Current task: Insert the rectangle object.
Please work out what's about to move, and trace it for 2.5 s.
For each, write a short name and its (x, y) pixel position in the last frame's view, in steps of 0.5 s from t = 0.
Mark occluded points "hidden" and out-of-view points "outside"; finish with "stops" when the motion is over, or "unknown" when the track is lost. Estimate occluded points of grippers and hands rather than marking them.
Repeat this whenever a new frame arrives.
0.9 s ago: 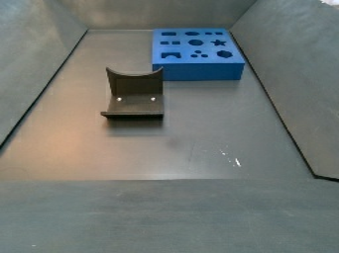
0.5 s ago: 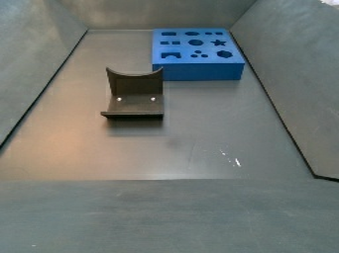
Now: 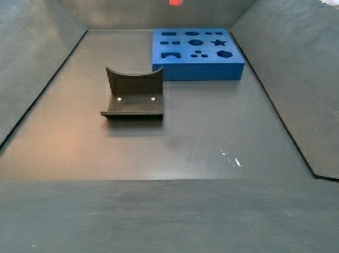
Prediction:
red rectangular peg: (176, 2) (178, 8) (180, 12) (178, 17) (171, 17) (170, 17)

